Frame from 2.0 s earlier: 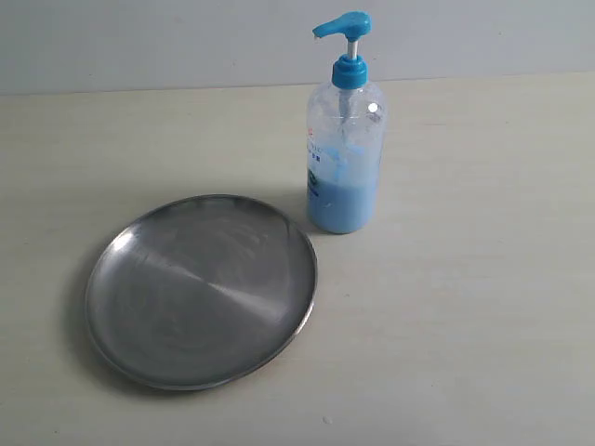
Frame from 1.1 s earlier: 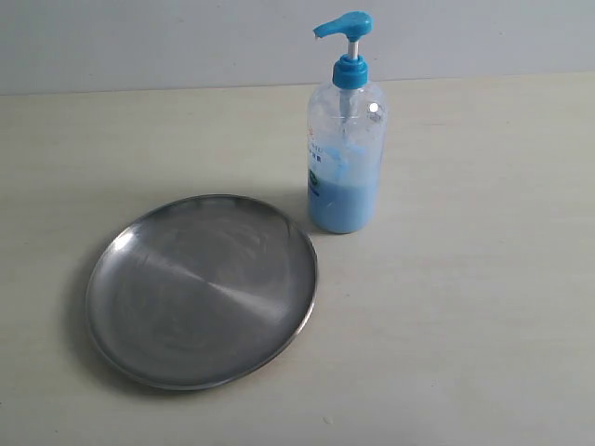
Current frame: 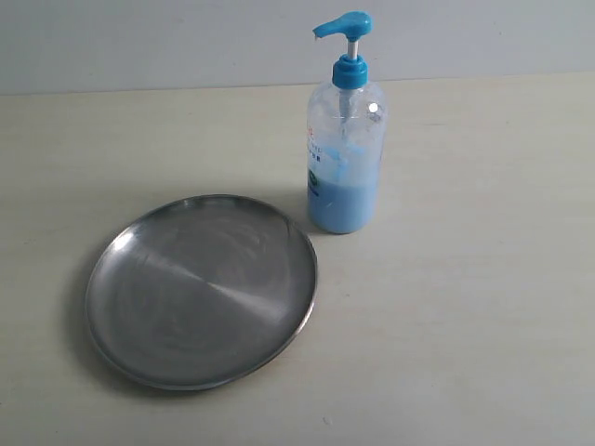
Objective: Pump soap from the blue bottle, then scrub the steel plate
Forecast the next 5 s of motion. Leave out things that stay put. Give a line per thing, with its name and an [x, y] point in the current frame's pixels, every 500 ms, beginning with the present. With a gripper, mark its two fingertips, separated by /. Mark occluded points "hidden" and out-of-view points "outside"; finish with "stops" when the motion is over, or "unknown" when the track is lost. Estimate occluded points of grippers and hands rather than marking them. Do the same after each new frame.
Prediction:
robot's right gripper: outside outside outside outside outside outside [564, 207]/[565, 206] [523, 229]/[524, 229] [515, 226]/[528, 223] [489, 231]/[554, 216] [485, 230]/[557, 213]

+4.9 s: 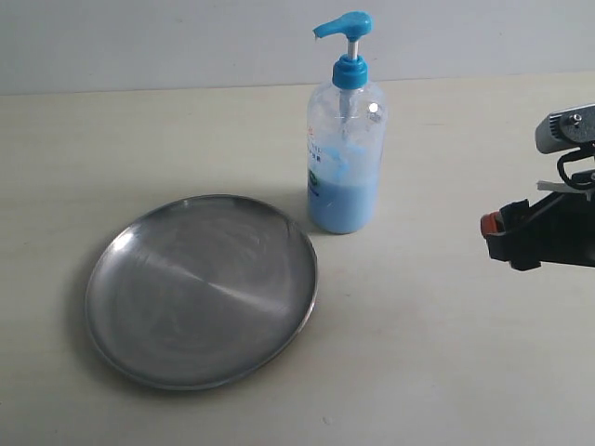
blue soap pump bottle: [345, 141] [345, 141] [345, 141] [345, 141] [345, 141] [345, 141] [345, 141] [344, 140] [344, 138] [345, 138] [347, 125]
robot's right gripper: [485, 230]/[557, 213] [480, 228]/[563, 209] [431, 216]/[515, 186] [380, 172]/[458, 144] [351, 182]/[422, 152] [329, 180]/[394, 151] [311, 157]/[374, 129] [298, 134]/[361, 109] [297, 133]/[355, 110] [297, 131]/[356, 109] [299, 120]/[360, 93]

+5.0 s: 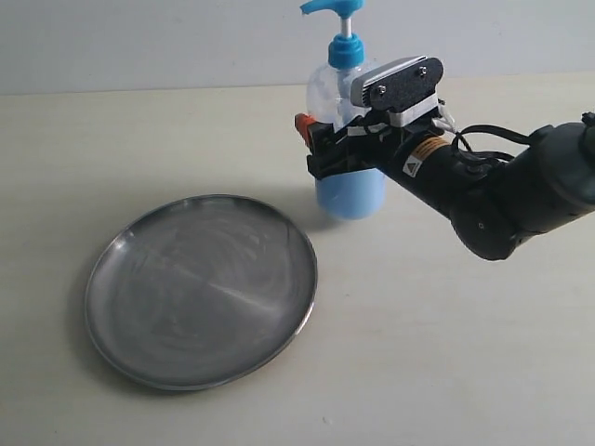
blue soap pump bottle: [347, 125] [326, 111] [312, 115] [299, 123] [289, 138] stops
robot's right gripper: [299, 120]/[360, 93] [278, 114]/[335, 72] [265, 128]/[316, 80] [255, 131]/[302, 80] [247, 152]/[288, 99] [243, 156]/[283, 102] stops

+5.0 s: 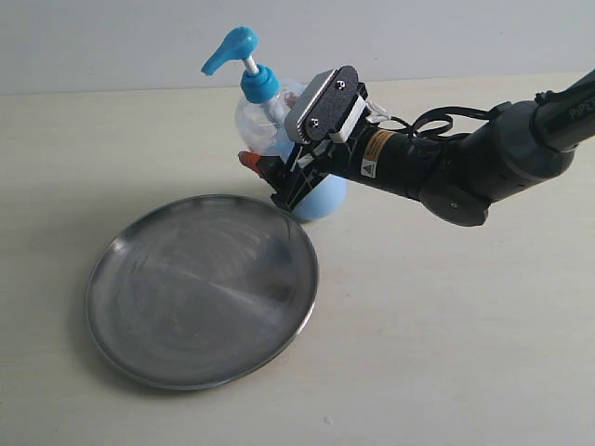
robot's left gripper: outside outside outside outside outside outside outside outside [98, 55]/[99, 55] [181, 1]/[182, 1] [238, 16]/[239, 16]

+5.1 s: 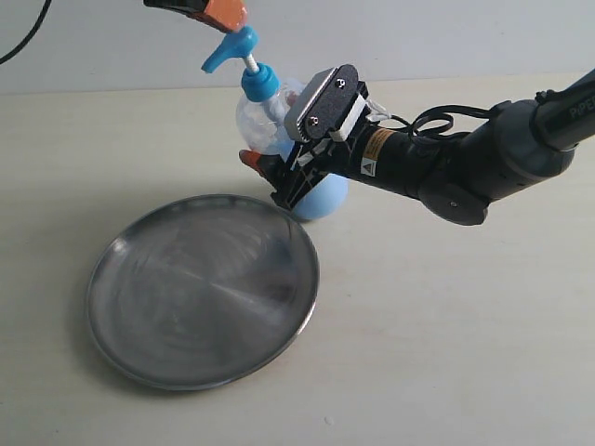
blue soap pump bottle: [285, 139] [285, 139] [286, 139] [290, 139] [293, 139] [296, 138] [300, 136] [290, 139] [294, 134] [313, 124] [327, 119]
robot's left gripper: [239, 14]/[240, 14] [241, 11]/[242, 12] [244, 19]/[245, 20] [247, 28]/[248, 28] [256, 44]/[256, 44] [266, 55]/[267, 55] [282, 52]/[282, 52] [263, 15]/[264, 15] outside [97, 47]/[98, 47] [130, 91]/[130, 91]
robot's right gripper: [244, 156]/[284, 103] [244, 156]/[284, 103] [245, 156]/[285, 103] [245, 156]/[285, 103] [246, 155]/[286, 102] [248, 152]/[289, 101] [252, 145]/[296, 99] [248, 149]/[291, 100] [248, 145]/[293, 99] [263, 132]/[313, 95] [291, 112]/[346, 93]

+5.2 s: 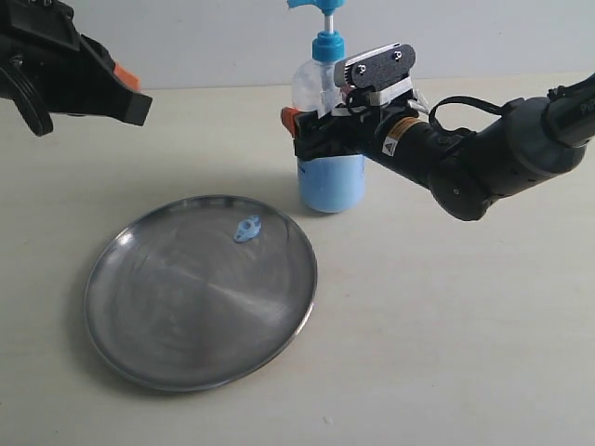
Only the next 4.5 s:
blue soap pump bottle: [329, 119] [320, 122] stops
robot's left gripper: [132, 86]/[133, 86] [134, 73]/[135, 74] [137, 73]/[138, 74] [139, 71]/[140, 72] [152, 80]/[153, 81] [161, 98]/[162, 99] [159, 157]/[160, 158] [167, 203]/[168, 203] [188, 232]/[189, 232] [224, 224]/[225, 225]
robot's right gripper: [285, 116]/[340, 95] [277, 116]/[331, 95] [270, 79]/[333, 54] [273, 60]/[340, 33] [380, 77]/[422, 69] [437, 188]/[437, 187] [420, 196]/[420, 196] [455, 149]/[455, 149] [497, 104]/[498, 103] [498, 99]/[499, 99]

